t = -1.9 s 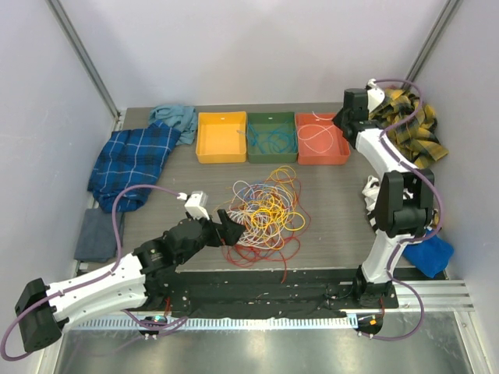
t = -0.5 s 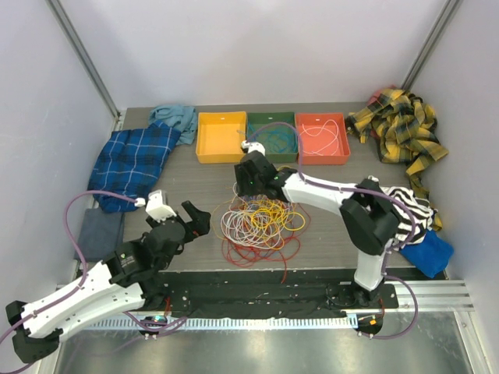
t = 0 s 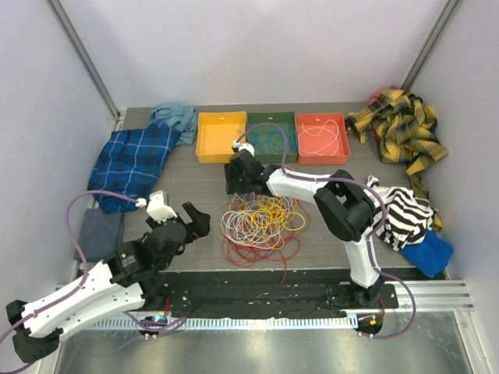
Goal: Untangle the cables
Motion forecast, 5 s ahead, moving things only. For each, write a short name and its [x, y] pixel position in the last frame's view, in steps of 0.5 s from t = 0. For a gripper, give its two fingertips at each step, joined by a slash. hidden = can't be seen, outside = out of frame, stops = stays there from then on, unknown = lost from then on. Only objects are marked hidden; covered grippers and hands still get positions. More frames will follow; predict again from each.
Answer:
white cable: [254, 206] [252, 192] [250, 178] [262, 164] [286, 150] [310, 135] [327, 121] [340, 108] [339, 120] [327, 154] [315, 189]
robot's left gripper: [183, 223]/[208, 215] [182, 223]/[207, 215] [182, 224]/[207, 216] [188, 224]/[212, 217] [198, 222]/[222, 215] [199, 222]/[222, 216] [197, 221]/[221, 217] [195, 221]/[220, 217] [200, 222]/[225, 218] [203, 223]/[228, 220] [208, 225]/[233, 223]
robot's right gripper: [228, 189]/[243, 187] [231, 185]/[234, 185] [234, 174]/[234, 174] [300, 24]/[300, 24] [298, 49]/[298, 49] [336, 26]/[337, 26] outside outside outside [348, 73]/[348, 73] [332, 163]/[332, 163]

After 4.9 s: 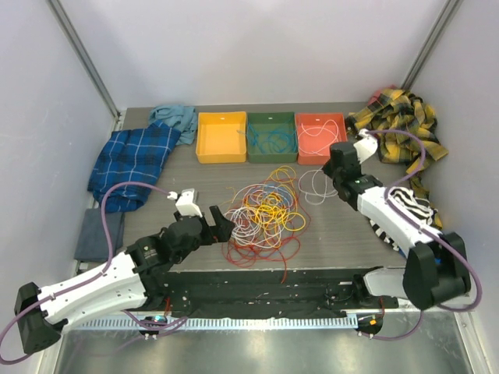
white cable: [317, 186] [316, 191] [319, 190] [319, 190] [319, 190] [324, 194] [325, 195] [323, 193] [320, 190] [320, 177] [328, 144]
robot's right gripper: [332, 163]/[332, 163] [315, 187]/[328, 199] [318, 193]/[329, 210] [318, 197]/[324, 216] [315, 195]/[320, 213] [314, 184]/[325, 198] [326, 175]/[346, 184] [320, 202]/[341, 210] [318, 194]/[326, 197] [324, 180]/[325, 180] [345, 69]/[346, 69]

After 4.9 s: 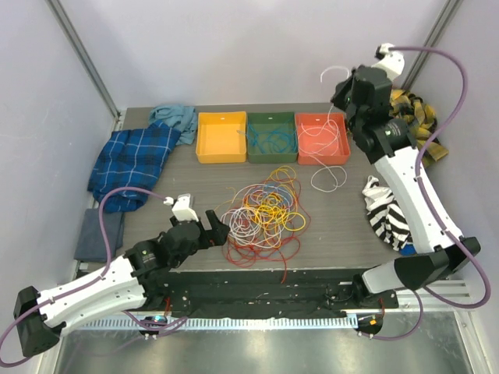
white cable: [329, 142] [325, 149] [324, 153] [323, 153] [322, 153] [321, 148] [319, 140] stops
robot's left gripper: [204, 229]/[228, 226] [202, 229]/[226, 226] [201, 229]/[226, 226] [205, 229]/[229, 226] [205, 229]/[230, 227] [204, 228]/[229, 225] [203, 226]/[228, 223] [201, 224]/[226, 221] [201, 225]/[226, 222] [200, 224]/[226, 220] [216, 208]/[224, 207]
robot's right gripper: [342, 87]/[342, 87] [336, 96]/[336, 96] [327, 109]/[343, 116] [320, 161]/[335, 169] [311, 169]/[324, 177] [315, 171]/[318, 173] [317, 130]/[318, 130] [327, 98]/[327, 98] [319, 115]/[332, 123] [287, 150]/[298, 152] [290, 180]/[298, 182]

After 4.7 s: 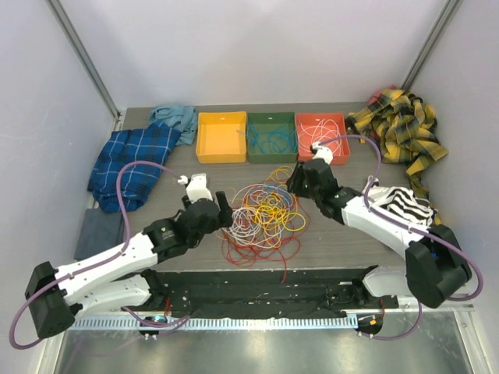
white cable: [251, 220] [251, 220] [251, 220] [250, 218] [242, 186] [243, 178] [247, 180] [252, 170] [261, 150] [266, 142] [267, 140]
robot's left gripper: [210, 211]/[230, 209] [219, 207]/[230, 206] [228, 214]/[236, 214] [231, 213]/[231, 213] [215, 134]/[215, 134] [226, 124]/[227, 124] [230, 127]/[230, 128] [224, 140]/[225, 140] [198, 171]/[224, 169] [226, 177]/[249, 178] [243, 182]/[266, 188]
robot's right gripper: [288, 182]/[297, 183] [290, 184]/[298, 185] [291, 190]/[298, 191] [291, 190]/[298, 192] [287, 188]/[295, 189] [273, 161]/[284, 162] [253, 159]/[266, 157] [262, 152]/[262, 152] [298, 81]/[298, 81] [302, 78]/[302, 79] [295, 84]/[295, 84]

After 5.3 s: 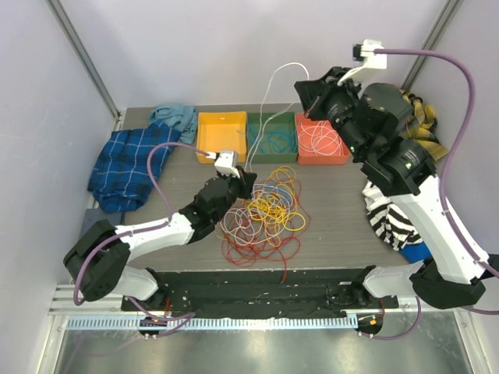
white cable: [268, 139] [279, 86] [292, 86] [314, 120] [317, 125] [318, 135] stops
robot's left gripper: [254, 173]/[254, 173] [237, 85]/[237, 85] [281, 99]/[282, 99] [306, 98]/[306, 98] [302, 108]/[303, 108] [303, 118]/[318, 118] [286, 126]/[308, 125] [233, 150]/[263, 146] [209, 191]/[236, 189] [210, 207]/[236, 204] [213, 202]/[238, 198]
robot's right gripper: [299, 83]/[300, 83] [331, 84]/[332, 84] [304, 116]/[304, 116] [330, 111]/[330, 111] [332, 113]/[332, 113] [324, 112]/[333, 117] [325, 106]/[334, 111] [288, 165]/[296, 166] [290, 182]/[298, 183] [274, 190]/[282, 189] [269, 204]/[277, 203]

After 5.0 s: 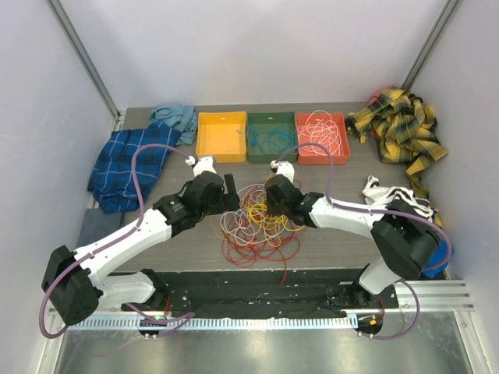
yellow cable: [272, 208] [272, 208] [272, 208] [274, 191] [276, 151] [270, 157] [268, 158] [235, 117] [196, 71] [179, 73] [215, 98]
robot's left gripper: [213, 202]/[238, 198] [214, 208]/[238, 204] [213, 209]/[238, 205] [213, 209]/[237, 204] [209, 196]/[234, 192] [231, 185]/[253, 191] [242, 187]/[264, 202] [252, 168]/[253, 168] [195, 48]/[196, 48] [214, 44]/[215, 44] [222, 68]/[223, 68]
robot's right gripper: [269, 204]/[277, 203] [277, 193]/[287, 192] [288, 197]/[297, 196] [296, 184]/[296, 184] [301, 103]/[301, 103] [287, 114]/[287, 114] [282, 115]/[282, 115] [285, 118]/[288, 118] [277, 162]/[292, 161] [272, 180]/[285, 179] [282, 184]/[295, 183]

